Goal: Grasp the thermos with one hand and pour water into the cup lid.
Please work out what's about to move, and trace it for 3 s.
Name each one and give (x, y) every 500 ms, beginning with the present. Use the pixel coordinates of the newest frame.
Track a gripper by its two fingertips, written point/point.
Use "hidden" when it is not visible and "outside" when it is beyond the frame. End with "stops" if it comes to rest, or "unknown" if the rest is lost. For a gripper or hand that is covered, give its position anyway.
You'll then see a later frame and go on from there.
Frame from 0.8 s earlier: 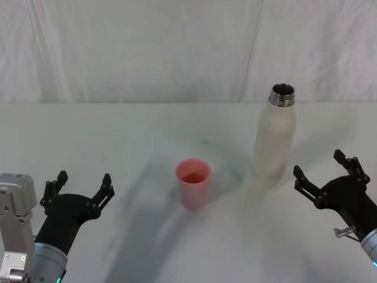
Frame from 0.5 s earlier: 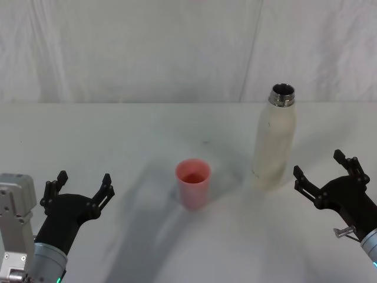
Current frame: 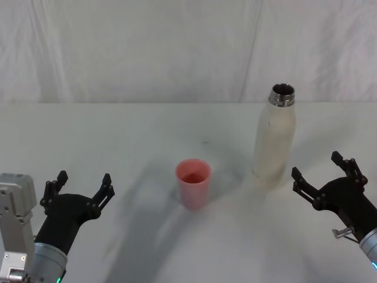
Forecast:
robot's right gripper: (294, 169)/(332, 155) (292, 172)/(330, 159) (285, 179)/(322, 167) (277, 180)/(314, 168) (273, 183)/(309, 172) (269, 184)/(305, 173) (270, 184)/(305, 173)

